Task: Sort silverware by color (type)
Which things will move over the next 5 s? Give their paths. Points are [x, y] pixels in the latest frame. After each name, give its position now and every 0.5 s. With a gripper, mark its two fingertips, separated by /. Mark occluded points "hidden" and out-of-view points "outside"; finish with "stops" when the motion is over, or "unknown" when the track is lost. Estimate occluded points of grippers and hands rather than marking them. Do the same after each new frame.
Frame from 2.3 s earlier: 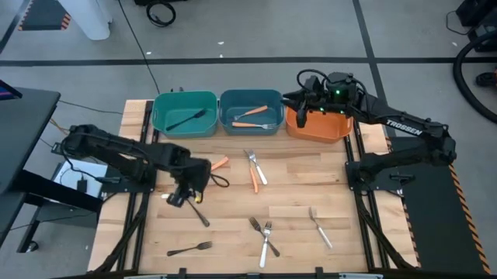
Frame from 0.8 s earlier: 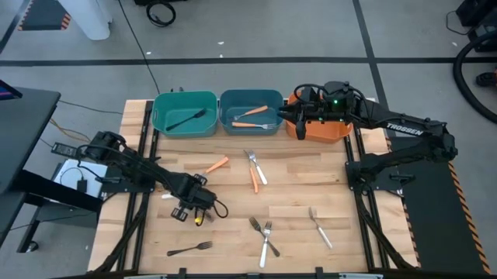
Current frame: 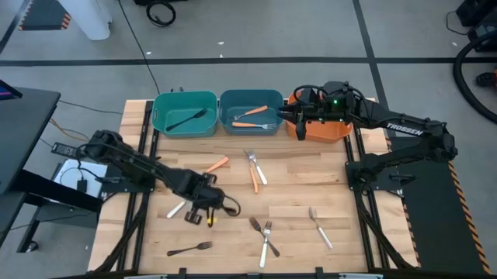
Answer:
dark metal fork: [205, 212] [199, 173] [193, 133] [193, 118] stops
robot's left gripper: [210, 200]/[209, 201] [199, 142]/[199, 143] [186, 107]/[187, 107] [187, 110]/[188, 113] [191, 112]/[192, 116] [200, 119]/[202, 123] [209, 133]/[210, 137] [218, 165]/[219, 169] [224, 177]/[226, 182] stops
robot's right gripper: [278, 115]/[279, 109] [277, 115]/[278, 110] [264, 124]/[266, 120] [253, 142]/[255, 138] [277, 175]/[280, 172] [302, 201]/[306, 196] [318, 220]/[322, 215] [320, 227]/[324, 222] [322, 231]/[326, 225] [320, 233]/[324, 227] [321, 233]/[323, 231]

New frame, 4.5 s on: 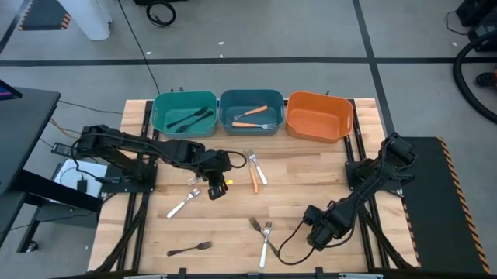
robot's left gripper: [224, 178]/[226, 183] [224, 178]/[225, 183] [228, 165]/[230, 169] [237, 137]/[239, 141] [238, 130]/[239, 134] [238, 130]/[239, 134] [239, 136]/[240, 140] [243, 153]/[244, 159] [249, 184]/[248, 191] [253, 197]/[253, 204] [259, 208]/[259, 215]
robot's right gripper: [320, 233]/[324, 227] [321, 233]/[323, 231] [313, 212]/[314, 211] [303, 134]/[305, 134] [313, 110]/[314, 108] [318, 123]/[321, 119] [315, 115]/[319, 112] [308, 120]/[312, 117] [308, 134]/[311, 130] [305, 137]/[308, 133] [303, 144]/[306, 140]

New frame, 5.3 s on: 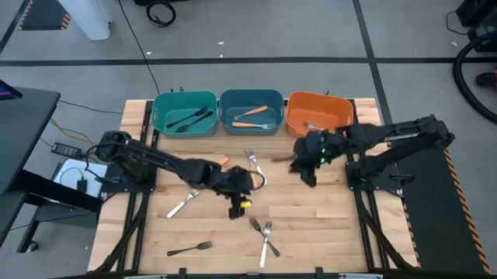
robot's left gripper: [251, 194]/[251, 200] [249, 170]/[250, 177] [248, 169]/[250, 175] [238, 167]/[239, 173] [235, 163]/[237, 169] [236, 163]/[238, 169] [236, 163]/[238, 169] [236, 163]/[238, 169] [235, 163]/[237, 169] [235, 163]/[237, 169] [234, 156]/[236, 162]
robot's right gripper: [290, 173]/[290, 169] [276, 215]/[274, 209] [272, 229]/[271, 224] [269, 220]/[268, 215] [271, 223]/[271, 219] [269, 220]/[269, 216] [269, 222]/[269, 218] [269, 222]/[269, 217] [270, 227]/[270, 223] [270, 225]/[270, 224] [269, 219]/[269, 219]

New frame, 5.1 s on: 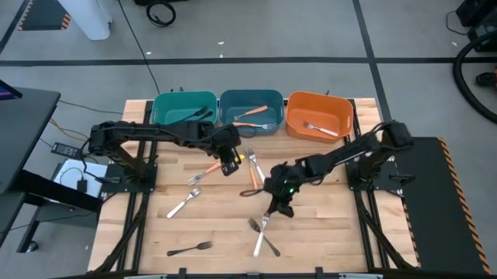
white-handled fork: [262, 233] [274, 174] [305, 126] [316, 117] [315, 133] stops
orange-handled fork: [252, 172] [252, 172] [252, 172] [252, 172] [252, 172] [252, 172] [252, 172] [252, 172] [252, 172] [251, 173] [244, 155]
robot's left gripper: [233, 153]/[236, 159] [230, 139]/[233, 144] [235, 134]/[238, 140] [245, 128]/[247, 134] [244, 128]/[246, 134] [248, 138]/[251, 143] [250, 156]/[255, 159] [249, 168]/[254, 170] [249, 164]/[254, 165] [250, 166]/[251, 167] [255, 154]/[255, 154]
robot's right gripper: [269, 213]/[269, 213] [291, 158]/[291, 158] [332, 108]/[332, 108] [329, 115]/[330, 115] [322, 118]/[326, 117] [317, 115]/[320, 114] [314, 120]/[317, 119] stops

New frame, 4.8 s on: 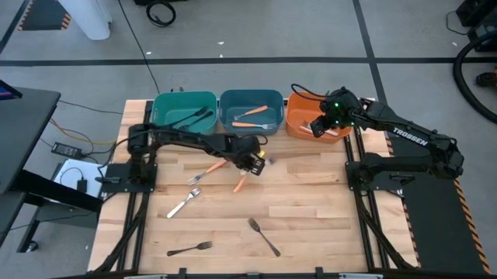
orange-handled fork: [247, 175] [239, 124] [238, 108] [246, 115] [253, 122] stops
robot's left gripper: [253, 166]/[253, 166] [253, 113]/[253, 114] [247, 101]/[247, 101] [249, 104]/[250, 108] [242, 112]/[243, 117] [216, 148]/[218, 152] [207, 168]/[209, 172] [189, 191]/[191, 195] [188, 198]/[190, 201] [191, 199]/[192, 201] [201, 199]/[202, 200]
robot's right gripper: [312, 123]/[315, 121] [312, 120]/[315, 118] [308, 120]/[312, 120] [302, 124]/[305, 123] [277, 140]/[279, 138] [272, 151]/[274, 148] [273, 160]/[274, 156] stops

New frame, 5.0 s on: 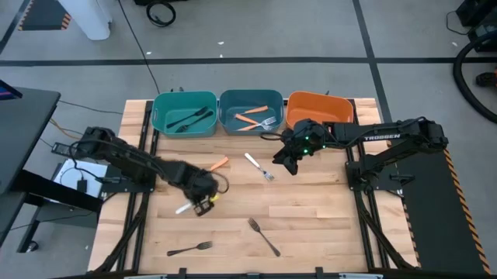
white-handled fork: [193, 202] [233, 153] [256, 126] [259, 123] [265, 119] [279, 112] [294, 105] hidden hidden hidden [319, 115]
robot's left gripper: [201, 199]/[202, 200] [245, 138]/[246, 138] [262, 115]/[262, 115] [263, 108]/[263, 108] [263, 108]/[264, 108] [261, 99]/[262, 101] [257, 81]/[260, 86] [250, 84]/[253, 88] [249, 90]/[252, 94] [237, 119]/[240, 122] [235, 153]/[236, 157]
robot's right gripper: [273, 163]/[274, 158] [268, 158]/[269, 153] [261, 128]/[263, 124] [260, 126]/[263, 122] [255, 118]/[257, 116] [257, 114]/[258, 113] [291, 106]/[292, 105] [321, 121]/[322, 120] [324, 126]/[326, 123] [320, 114]/[323, 111] [323, 109]/[326, 106]

